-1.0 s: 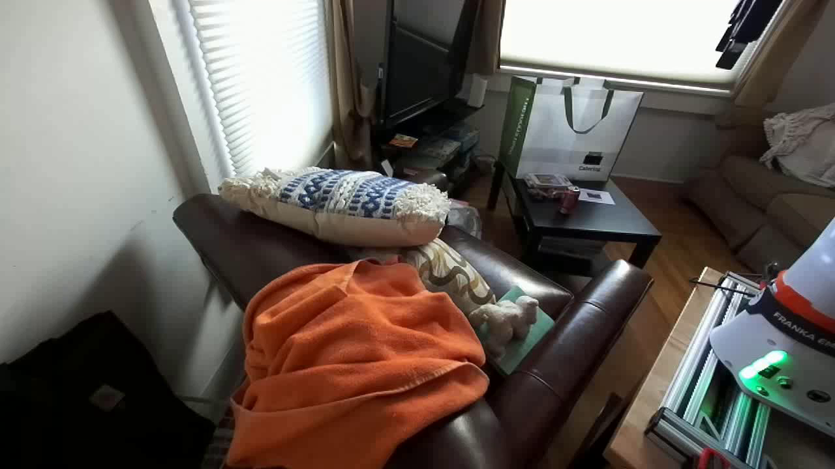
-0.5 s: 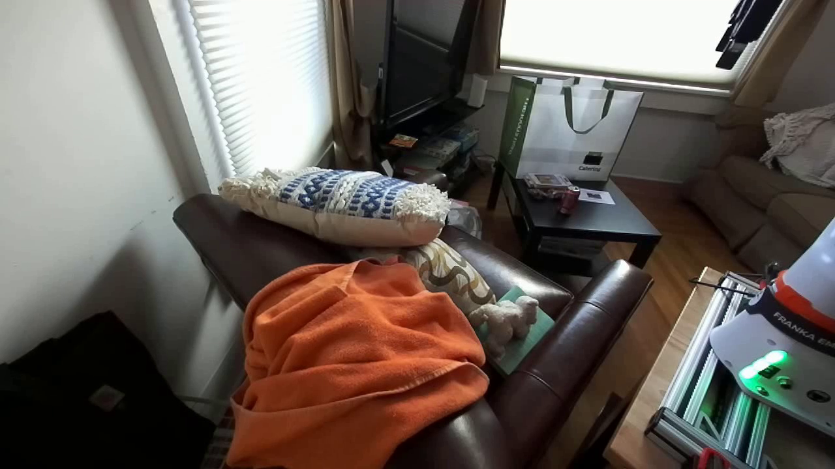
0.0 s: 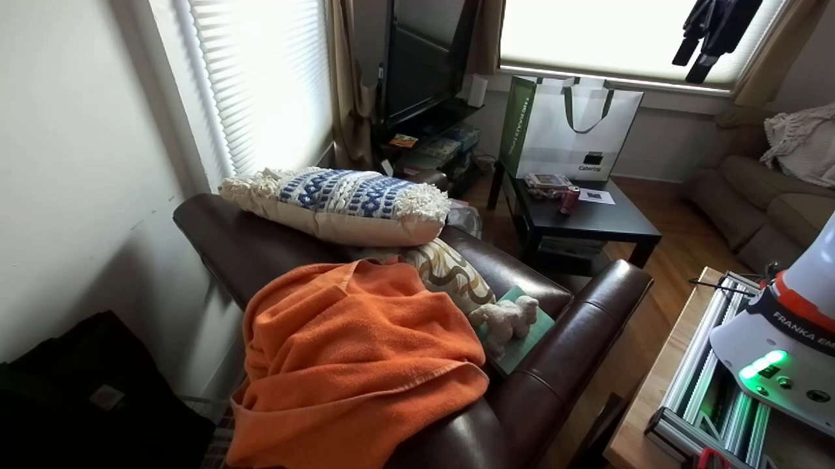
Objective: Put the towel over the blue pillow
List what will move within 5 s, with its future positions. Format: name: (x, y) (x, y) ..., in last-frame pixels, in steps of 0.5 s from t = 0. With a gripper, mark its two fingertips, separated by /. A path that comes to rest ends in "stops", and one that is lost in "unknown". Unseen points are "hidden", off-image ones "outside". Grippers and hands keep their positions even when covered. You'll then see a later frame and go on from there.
black two-finger gripper: (678, 64)/(694, 82) (596, 157)/(639, 181) (558, 196)/(606, 230) (496, 213)/(538, 250) (409, 283)/(446, 322) (357, 310)/(385, 350) (352, 298)/(388, 340) (351, 256)/(387, 295) (359, 279)/(385, 307) (366, 302)/(382, 319) (366, 317)/(373, 326)

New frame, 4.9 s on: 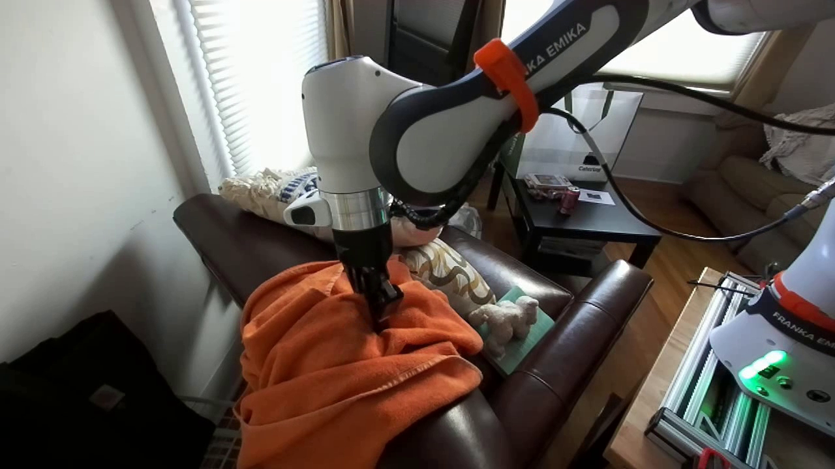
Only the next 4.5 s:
orange towel: (347, 361) (338, 358) (295, 315) (277, 244) (294, 199) (314, 171) (324, 169) (340, 164) (346, 183) (346, 216)
black two-finger gripper: (372, 319)/(380, 328) (349, 312)/(355, 320) (274, 216)/(279, 223) (242, 102)/(247, 109) outside outside outside outside outside outside

